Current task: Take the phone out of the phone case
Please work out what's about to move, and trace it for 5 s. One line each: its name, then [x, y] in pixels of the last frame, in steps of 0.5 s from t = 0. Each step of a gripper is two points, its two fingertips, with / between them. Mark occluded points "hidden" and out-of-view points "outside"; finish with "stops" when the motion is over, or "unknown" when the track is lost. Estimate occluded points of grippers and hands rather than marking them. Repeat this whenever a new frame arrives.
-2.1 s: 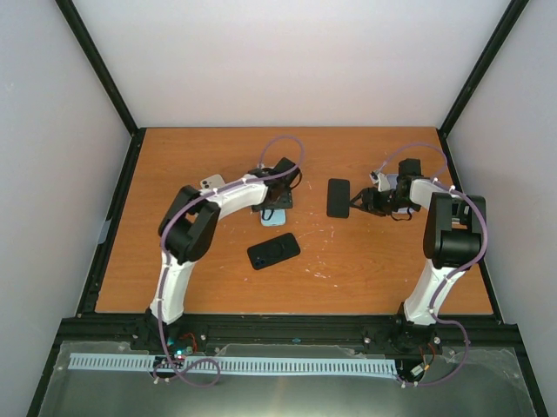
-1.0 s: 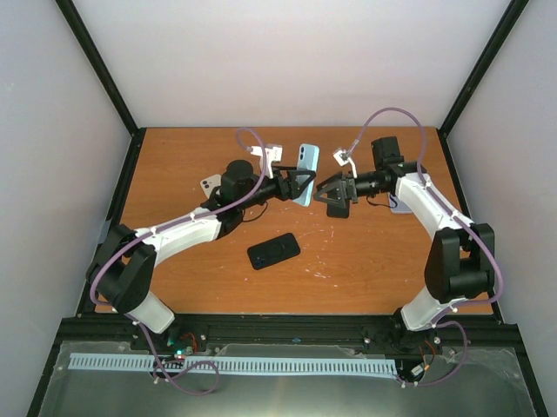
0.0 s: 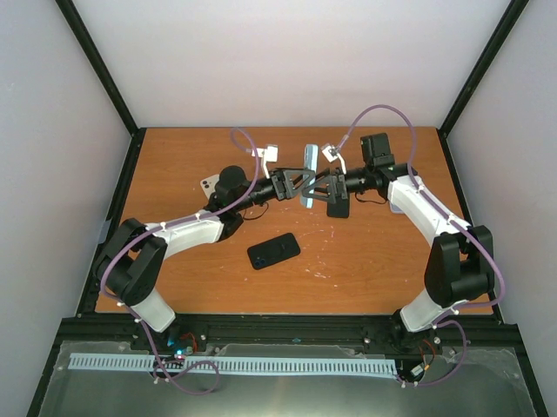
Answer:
light blue phone case: [309, 176] [302, 179] [299, 183] [294, 182] [293, 180] [298, 183] [298, 185] [301, 186] [307, 184] [310, 183] [303, 184]
black-screened phone: [309, 176] [302, 179] [299, 183] [294, 182] [293, 180] [298, 183] [298, 185] [302, 186] [308, 184] [311, 183] [304, 184]
robot's left gripper: [305, 170]/[313, 172] [289, 177]/[305, 175] [291, 182]/[307, 180] [289, 180]/[304, 178] [294, 173]/[298, 180] [298, 176]/[297, 183] [297, 177]/[297, 184] [283, 168]/[293, 175] [294, 170]/[305, 171] [307, 171]/[313, 170] [310, 170]/[312, 170]
robot's right gripper: [303, 193]/[304, 187] [305, 193]/[312, 189] [305, 197]/[310, 194] [307, 193]/[319, 183] [311, 206]/[311, 194] [296, 209]/[294, 197] [295, 207]/[294, 198] [296, 208]/[305, 199] [303, 204]/[318, 194] [305, 204]/[322, 193] [308, 202]/[325, 191]

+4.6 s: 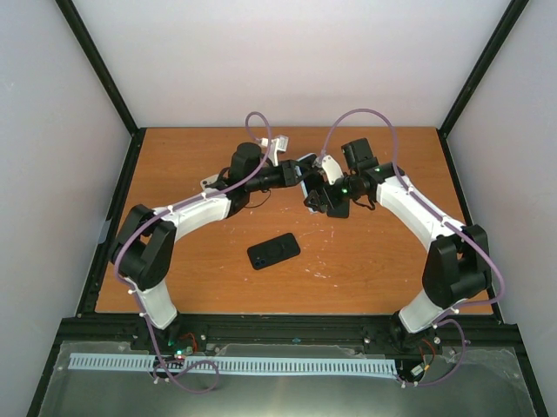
light blue phone case: [311, 183] [301, 184] [291, 184] [289, 196] [286, 196] [285, 198] [285, 197] [284, 197] [283, 197] [286, 195] [290, 189]
black-screened phone: [312, 183] [301, 184] [291, 184] [289, 196] [286, 196] [285, 198] [285, 197] [284, 197] [283, 197] [286, 196] [290, 191]
robot's left gripper: [308, 170]/[313, 169] [310, 170]/[312, 170] [288, 168]/[289, 168] [287, 183]/[287, 184] [286, 183]/[285, 184] [285, 183]/[284, 184] [286, 183]/[285, 184] [285, 183]/[283, 184] [284, 184]/[283, 184] [287, 184]/[286, 184] [290, 176]/[289, 177]
robot's right gripper: [306, 203]/[323, 192] [308, 202]/[327, 190] [311, 200]/[329, 185] [311, 230]/[311, 217] [306, 233]/[306, 222] [300, 231]/[300, 222] [300, 229]/[300, 222] [296, 229]/[296, 224] [296, 228]/[296, 224] [298, 225]/[298, 220] [300, 207]/[303, 199]

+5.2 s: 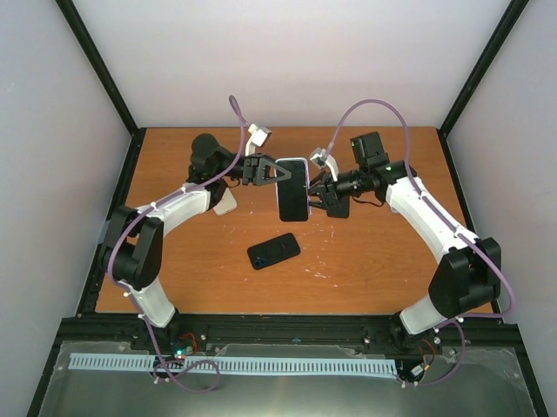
light blue phone case: [292, 189] [295, 189] [306, 208] [314, 222] [318, 223] [325, 218] [365, 206] [395, 228] [405, 238] stops
black-screened phone: [292, 190] [295, 190] [305, 211] [307, 238] [307, 245] [309, 246] [318, 246] stops
robot's left gripper: [293, 177]/[292, 178] [294, 178]/[294, 179] [304, 189]/[304, 189] [287, 195]/[293, 190] [304, 221]/[317, 225] [297, 241]/[312, 248] [297, 241]/[312, 249] [301, 237]/[316, 248] [301, 236]/[316, 248] [299, 234]/[317, 248] [292, 251]/[301, 271]
robot's right gripper: [298, 199]/[302, 191] [298, 188]/[300, 183] [308, 204]/[308, 204] [317, 227]/[318, 227] [322, 224]/[323, 225] [326, 221]/[327, 221] [386, 193]/[388, 193] [405, 230]/[407, 231] [409, 239]/[412, 240] [416, 231]/[431, 239] [387, 213]/[401, 213]

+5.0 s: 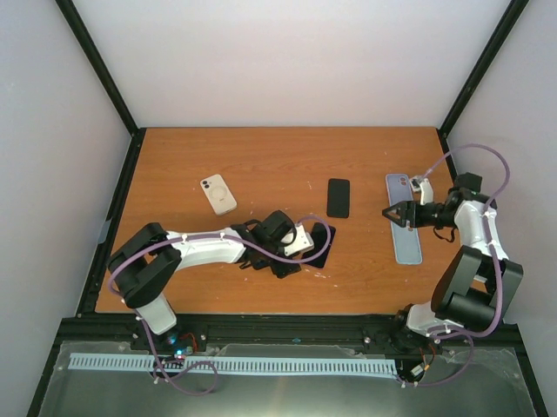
black-screened phone: [319, 246] [319, 246] [331, 242] [335, 242] stops
robot's left gripper: [291, 251]/[300, 270] [298, 248]/[303, 267] [317, 249]/[320, 267] [322, 247]/[325, 267] [322, 244]/[326, 264] [298, 209]/[316, 235] [251, 229]/[277, 245] [233, 218]/[263, 221] [197, 203]/[221, 191] stops
robot's right gripper: [384, 213]/[397, 212] [376, 211]/[386, 208] [374, 211]/[383, 209] [374, 210]/[382, 209] [374, 210]/[382, 209] [380, 198]/[393, 193] [378, 191]/[396, 182] [330, 233]/[335, 210] [295, 251]/[287, 222] [286, 264]/[275, 238] [288, 260]/[279, 235]

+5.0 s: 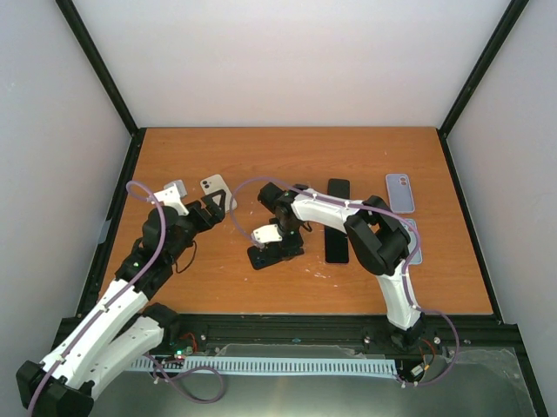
phone with black case: [273, 251] [281, 251] [301, 227] [312, 243] [309, 250] [305, 255] [305, 257] [305, 246] [301, 243] [302, 242] [316, 195]
robot's left gripper: [199, 201]/[223, 191] [203, 187]/[229, 181] [240, 185]/[257, 198] [280, 227]/[287, 254] [296, 241]/[295, 263] [298, 252]/[297, 260] [296, 255]/[295, 261] [283, 246]/[284, 250] [285, 244]/[286, 248] [285, 229]/[289, 239] [243, 150]/[267, 165]
robot's right gripper: [288, 259]/[280, 235] [294, 259]/[290, 241] [312, 240]/[311, 224] [327, 257]/[324, 241] [327, 266]/[323, 250] [327, 269]/[322, 253] [326, 271]/[321, 250] [326, 260]/[323, 234] [321, 252]/[319, 237] [320, 245]/[320, 241] [332, 210]/[332, 208]

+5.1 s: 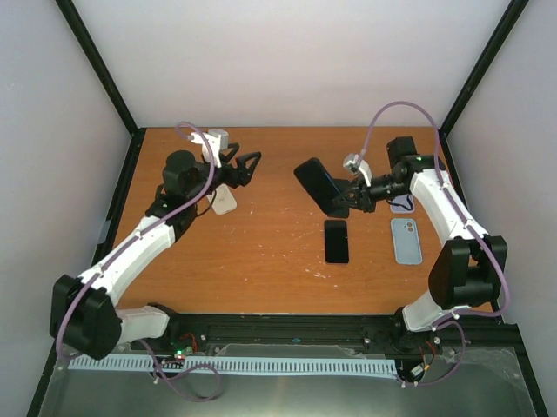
phone with black case: [319, 185] [318, 179] [319, 183] [319, 184] [319, 183] [307, 191] [298, 194] [297, 190] [295, 193] stops
robot's left gripper: [240, 146]/[261, 155] [278, 169]/[283, 177] [305, 168]/[307, 173] [314, 171]/[314, 174] [316, 172]/[316, 173] [301, 177]/[300, 178] [294, 183]/[293, 184] [295, 175]/[294, 175] [294, 177]/[293, 178] stops
robot's right gripper: [334, 201]/[334, 199] [330, 195]/[330, 194] [331, 203]/[331, 202] [331, 202]/[331, 201] [331, 202]/[331, 200] [335, 209]/[336, 188] [324, 222]/[322, 204] [315, 241]/[311, 227] [312, 233]/[310, 222] [309, 228]/[308, 220] [309, 226]/[308, 221]

